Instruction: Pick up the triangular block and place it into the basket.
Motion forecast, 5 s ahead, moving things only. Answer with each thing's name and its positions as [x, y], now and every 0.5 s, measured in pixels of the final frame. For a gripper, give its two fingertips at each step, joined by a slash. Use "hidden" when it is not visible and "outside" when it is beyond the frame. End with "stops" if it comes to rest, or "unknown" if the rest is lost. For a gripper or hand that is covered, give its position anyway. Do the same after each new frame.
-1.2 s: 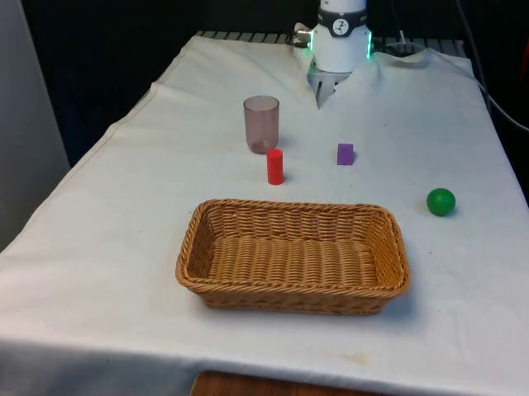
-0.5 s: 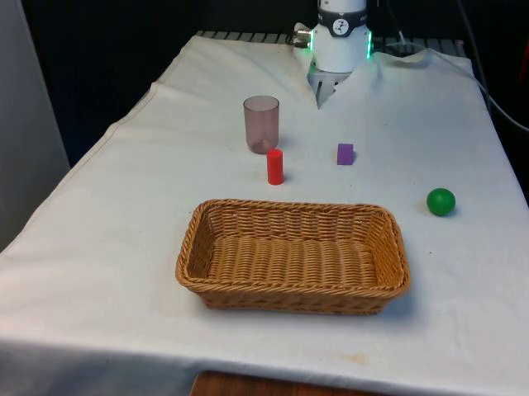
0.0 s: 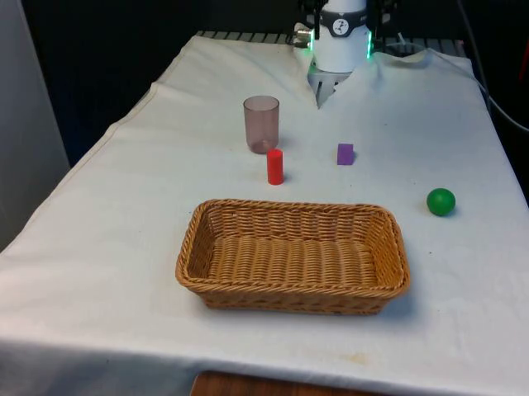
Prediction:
purple triangular block: [345, 154] [345, 154] [345, 154] [345, 154] [345, 154] [345, 154] [345, 154] [345, 154] [346, 152] [350, 139] [354, 122]
black two-finger gripper: [317, 39]/[379, 40] [319, 65]/[377, 65] [320, 88]/[375, 89] [319, 106]/[371, 109] [317, 123]/[368, 127] [317, 134]/[367, 138] [318, 143]/[368, 146] [324, 152]/[362, 154] [334, 154]/[357, 156] [339, 141]/[360, 142] [343, 125]/[365, 126]

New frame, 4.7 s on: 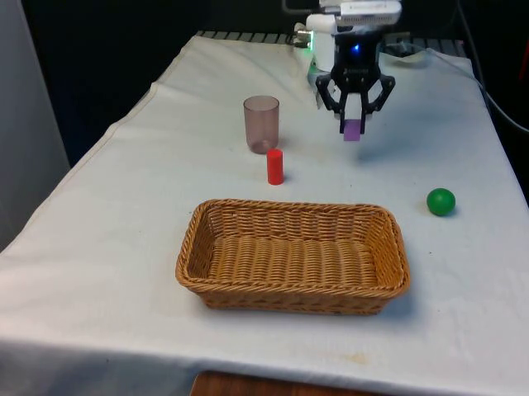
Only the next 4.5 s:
purple triangular block: [352, 130] [355, 119] [356, 115] [356, 122] [353, 139] [338, 168] [316, 205] [299, 232] [287, 243] [276, 254]
black two-finger gripper: [341, 133]/[362, 134] [344, 122]/[366, 122] [344, 119]/[368, 119] [344, 126]/[369, 126] [340, 143]/[366, 143] [325, 172]/[351, 174] [303, 209]/[330, 212] [286, 229]/[320, 234] [277, 224]/[328, 232] [267, 219]/[336, 230]

